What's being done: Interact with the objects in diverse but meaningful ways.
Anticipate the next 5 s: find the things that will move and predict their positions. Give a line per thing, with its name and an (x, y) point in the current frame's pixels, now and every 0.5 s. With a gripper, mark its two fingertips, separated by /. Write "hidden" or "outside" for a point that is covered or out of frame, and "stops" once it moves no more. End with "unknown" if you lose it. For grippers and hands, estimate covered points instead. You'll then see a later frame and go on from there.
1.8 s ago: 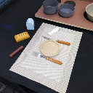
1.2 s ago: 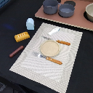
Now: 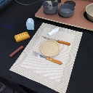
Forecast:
white and blue toy fish: (54, 31) (54, 31) (54, 31) (54, 31) (54, 31) (54, 31) (54, 31) (54, 31) (54, 31) (56, 30) (58, 31)
gripper: (54, 4)/(55, 2) (55, 11)/(57, 9) (54, 17)/(54, 14) (54, 21)/(54, 18) (53, 25)/(53, 22) (53, 27)/(51, 25) (53, 29)/(51, 27) (52, 30)/(51, 28) (53, 32)/(52, 30) (55, 32)/(53, 29) (59, 28)/(57, 25)

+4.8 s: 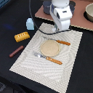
white and blue toy fish: (59, 28) (56, 35) (54, 41) (53, 44) (52, 45) (51, 46) stops
gripper: (58, 29)/(57, 26) (58, 31)/(56, 28) (53, 41)/(53, 38) (51, 45)/(50, 41) (50, 46)/(50, 42) (52, 45)/(51, 41) (53, 42)/(52, 38) (42, 43)/(42, 38) (25, 40)/(26, 35) (15, 40)/(16, 35) (14, 42)/(12, 37)

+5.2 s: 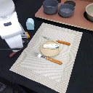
brown toy sausage: (17, 52) (17, 52) (17, 52) (17, 52) (17, 52) (17, 52) (17, 53) (21, 50) (25, 47) (31, 50) (36, 56)
gripper: (14, 42)/(12, 37) (17, 43)/(14, 40) (16, 46)/(13, 43) (16, 49)/(13, 46) (17, 51)/(15, 48) (18, 53)/(16, 51) (18, 54)/(15, 51) (20, 52)/(17, 49) (26, 47)/(23, 44) (32, 50)/(30, 47) (37, 57)/(35, 53)

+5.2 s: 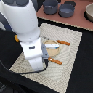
brown toy sausage: (38, 59) (39, 61) hidden hidden (39, 62) stops
gripper: (38, 60)/(37, 56) (39, 65)/(38, 60) (38, 66)/(38, 61) (38, 61)/(37, 55) (34, 46)/(33, 42) (29, 36)/(27, 32) (26, 27)/(24, 24) (25, 26)/(23, 22) (24, 29)/(23, 26) (24, 32)/(23, 29) (24, 36)/(22, 33)

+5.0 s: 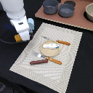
yellow toy bread loaf: (22, 37) (22, 39) (23, 39) (25, 31) (33, 21) (41, 14) (46, 13) (50, 16) (52, 20) (52, 26) (51, 30)
gripper: (24, 36)/(22, 33) (23, 39)/(22, 36) (23, 40)/(22, 37) (26, 31)/(24, 28) (34, 18)/(32, 16) (42, 13)/(40, 12) (47, 12)/(45, 11) (51, 15)/(49, 13) (53, 20)/(52, 17) (52, 26)/(52, 24) (51, 31)/(51, 28)

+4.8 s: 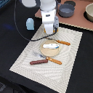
yellow toy bread loaf: (51, 29) (51, 31) stops
gripper: (51, 30)/(51, 27) (52, 30)/(52, 27) (54, 20)/(55, 17) (53, 15)/(53, 13) (48, 16)/(48, 14) (41, 16)/(42, 14) (35, 16)/(36, 14) (32, 18)/(33, 16) (30, 21)/(31, 18) (29, 22)/(30, 19) (29, 22)/(30, 19)

